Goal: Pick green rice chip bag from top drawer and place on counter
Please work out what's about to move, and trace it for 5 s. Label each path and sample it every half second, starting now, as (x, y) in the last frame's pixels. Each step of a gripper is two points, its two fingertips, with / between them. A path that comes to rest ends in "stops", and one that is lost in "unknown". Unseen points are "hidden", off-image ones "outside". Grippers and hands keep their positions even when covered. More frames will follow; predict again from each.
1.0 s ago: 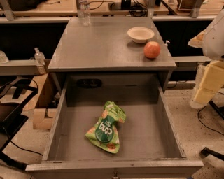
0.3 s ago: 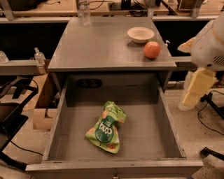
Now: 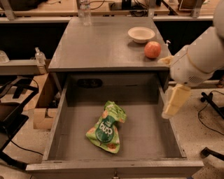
robot gripper with yellow fingers: (159, 62)/(166, 117) (143, 67)/(155, 119) (138, 69)/(151, 120) (128, 80)/(141, 126) (118, 91)/(133, 132) (113, 97)/(130, 136) (108, 99)/(127, 137) (102, 99)/(124, 135) (97, 100)/(120, 136) (96, 106)/(116, 136) (97, 111)/(113, 134)

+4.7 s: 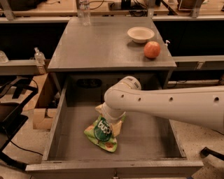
green rice chip bag: (106, 127) (104, 126) (103, 124) (103, 121) (101, 112) (101, 88) (100, 64) (103, 39) (103, 30) (102, 28) (94, 26)
robot gripper with yellow fingers: (96, 108)/(115, 136) (98, 112)/(112, 133) (100, 115)/(109, 130) (100, 112)/(109, 127) (99, 103)/(109, 117) (98, 79)/(109, 95) (97, 53)/(109, 73) (101, 28)/(111, 49) (102, 19)/(111, 40) (101, 17)/(110, 38) (94, 16)/(101, 35)

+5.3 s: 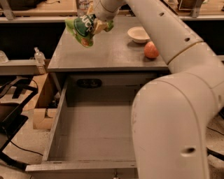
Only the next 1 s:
robot gripper with yellow fingers: (88, 16)/(94, 34) (86, 19)/(91, 36) (86, 20)/(91, 36)

